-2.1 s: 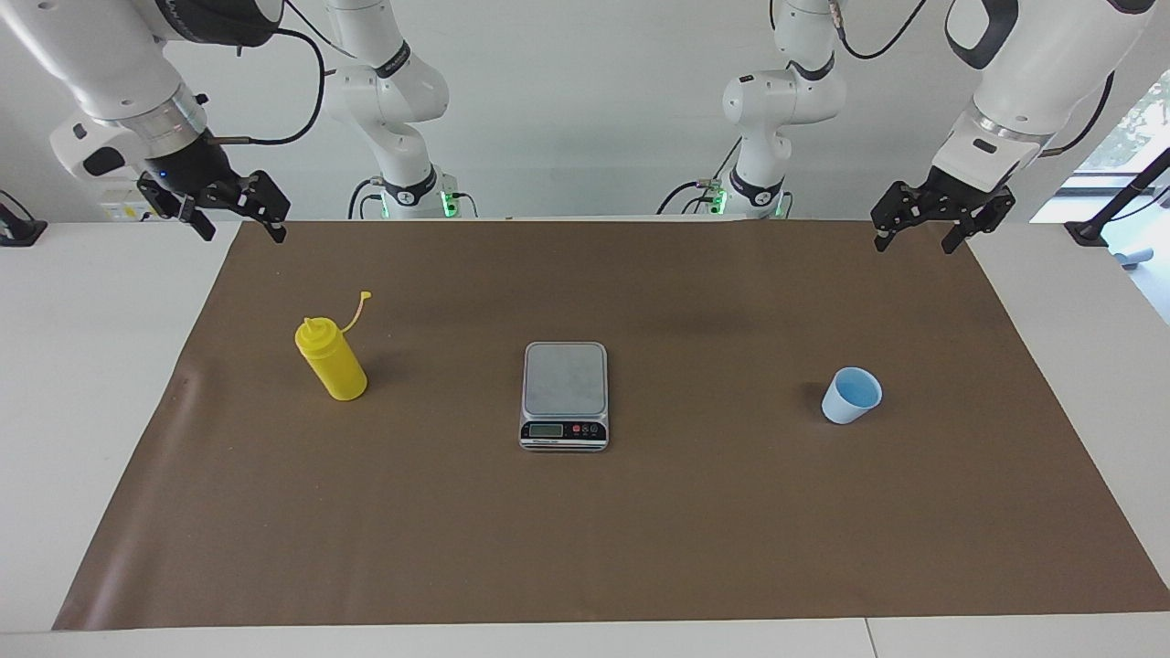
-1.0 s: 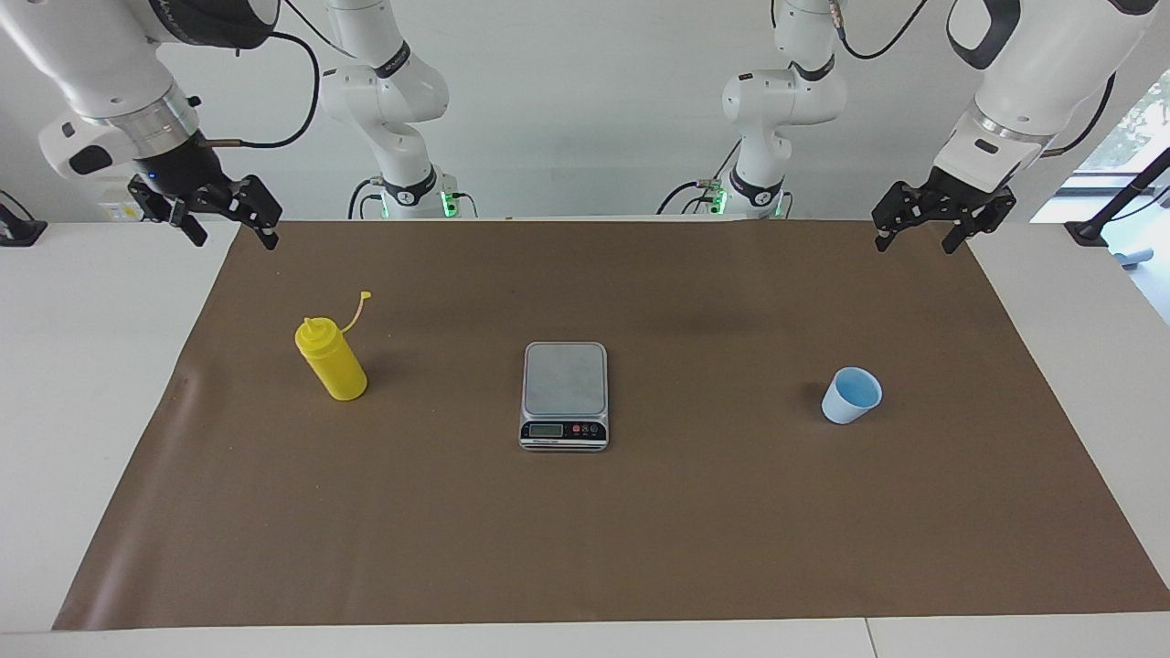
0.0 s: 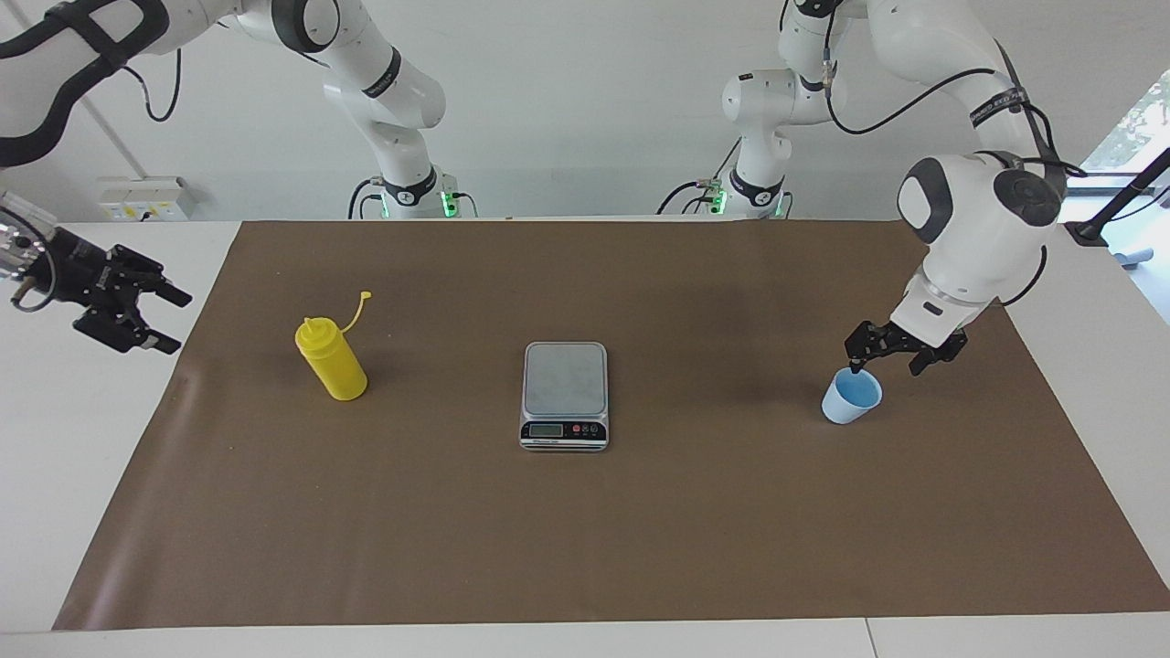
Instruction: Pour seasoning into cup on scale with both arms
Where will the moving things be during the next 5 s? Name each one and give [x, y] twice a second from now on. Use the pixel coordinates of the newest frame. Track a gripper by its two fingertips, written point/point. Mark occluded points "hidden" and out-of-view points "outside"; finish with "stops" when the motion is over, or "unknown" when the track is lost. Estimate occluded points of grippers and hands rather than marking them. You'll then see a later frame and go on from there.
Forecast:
yellow squeeze bottle: [333, 358] [333, 358] [333, 358] [337, 359] [347, 362] [342, 356] [342, 353] [342, 353] [342, 353] [342, 354] [358, 361]
blue plastic cup: [850, 395] [851, 394] [848, 391] [793, 383] [667, 371] [583, 369] stops
robot's left gripper: [857, 368]/[912, 369] [862, 383]/[910, 382] [869, 391]/[874, 391] [819, 380]/[822, 379] [681, 366]/[683, 366] [602, 364]/[604, 363] [588, 365]/[594, 364] [575, 355]/[621, 348] [673, 343]/[725, 335] [784, 334]/[839, 328] [864, 283]/[923, 280]
robot's right gripper: [187, 304]/[176, 347] [221, 346]/[200, 396] [268, 349]/[252, 398] [314, 357]/[300, 405] [335, 355]/[324, 401] [338, 349]/[327, 395] [345, 341]/[335, 386] [354, 344]/[342, 388] [359, 349]/[347, 391] [368, 357]/[361, 386] [375, 365]/[367, 397]

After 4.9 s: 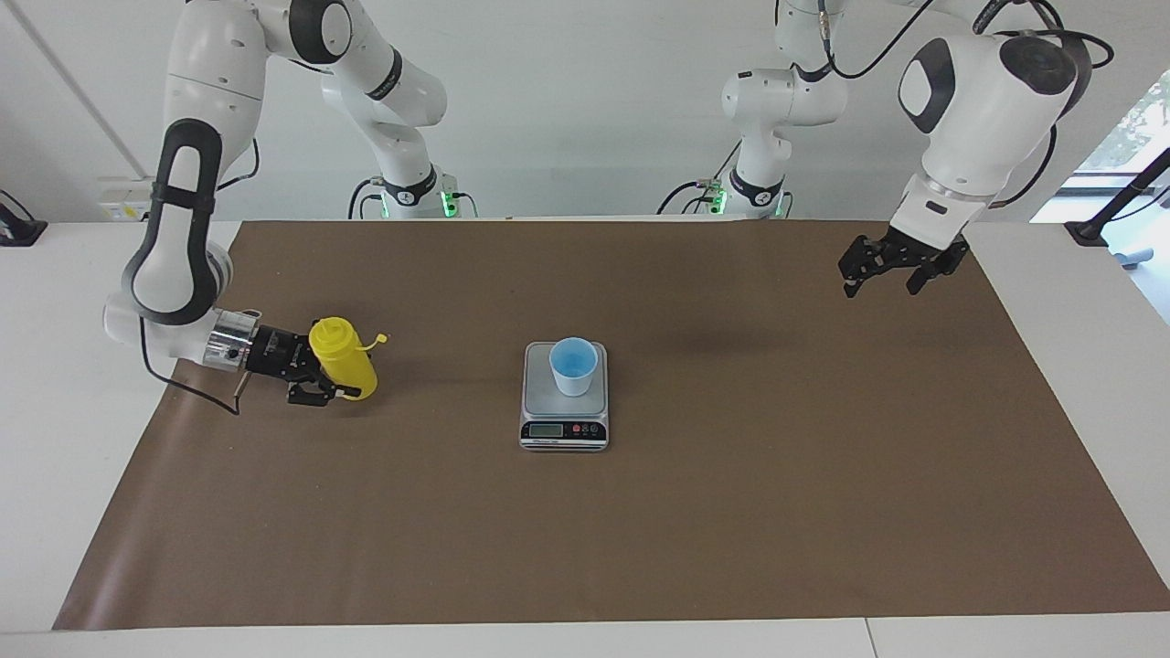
yellow squeeze bottle: [344, 358] [413, 370] [468, 389] [495, 390] [487, 396] [487, 399] [488, 405] [484, 410] [493, 411] stops
robot's left gripper: [853, 292]/[911, 288] [887, 260]/[947, 257] [886, 255]/[947, 253] [890, 253]/[950, 250] [894, 248]/[953, 245] [896, 237]/[957, 235] stops
robot's right gripper: [369, 361]/[361, 393] [417, 374]/[407, 409] [460, 398]/[448, 432] [480, 395]/[477, 427] [460, 406]/[461, 436] [467, 404]/[475, 432] [457, 416]/[471, 442] [451, 425]/[467, 450] [461, 426]/[481, 450] stops

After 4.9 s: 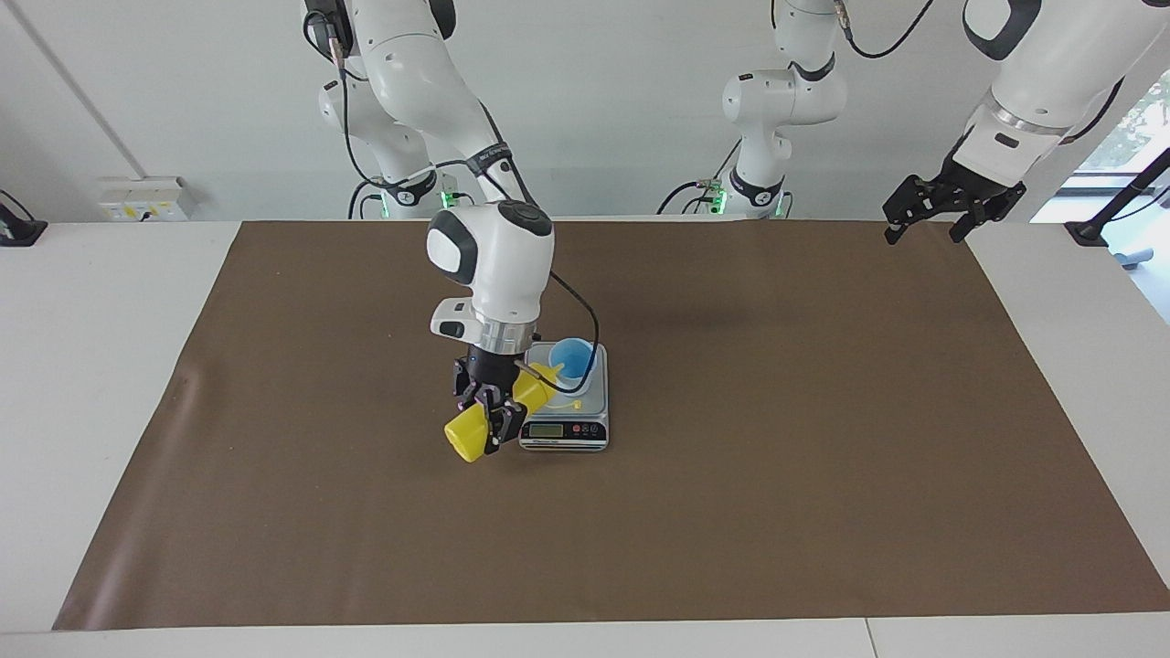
yellow squeeze bottle: [501, 411] [495, 411] [475, 413] [413, 390] [339, 362] [308, 351] [321, 357] [331, 363] [337, 366] stops
robot's right gripper: [466, 428]/[489, 451] [459, 426]/[481, 451] [440, 428]/[456, 457] [392, 420]/[393, 453] [340, 373]/[325, 409] [341, 351]/[323, 383] [357, 363]/[339, 393] [360, 370]/[341, 399] [368, 373]/[349, 401] [371, 368]/[350, 400] [340, 336]/[319, 378]

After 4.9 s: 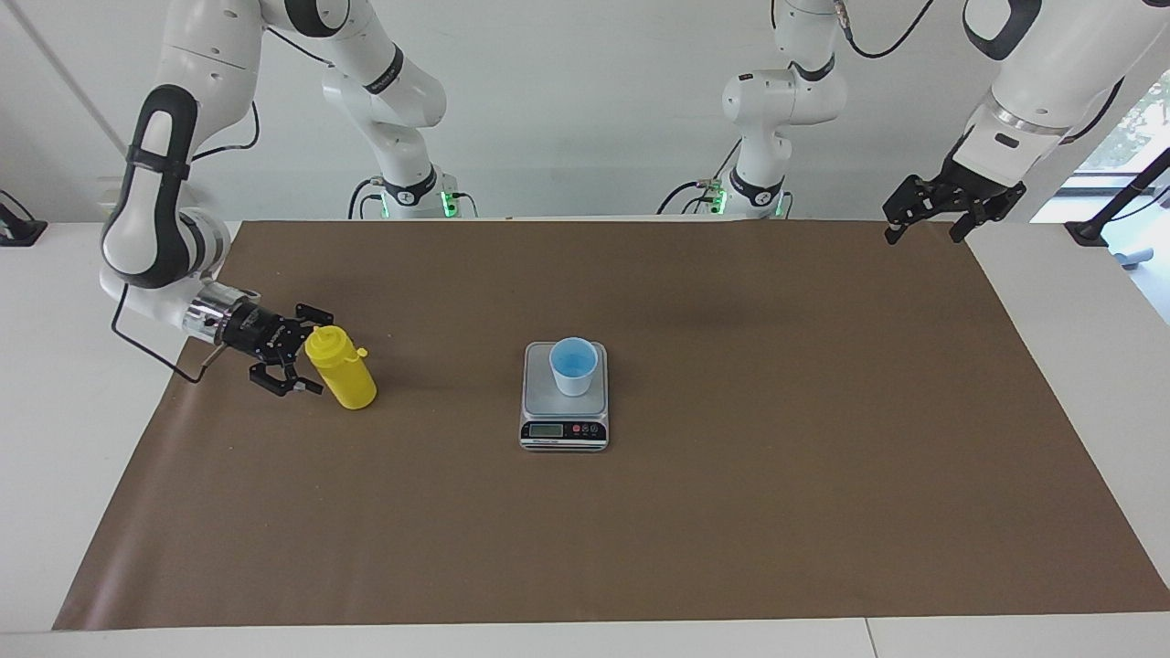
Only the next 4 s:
robot's right gripper: [350, 346]/[324, 388] [272, 279]/[259, 316] [268, 249]/[279, 277] [227, 228]/[282, 239] [240, 230]/[303, 236] [236, 237]/[300, 242] stops

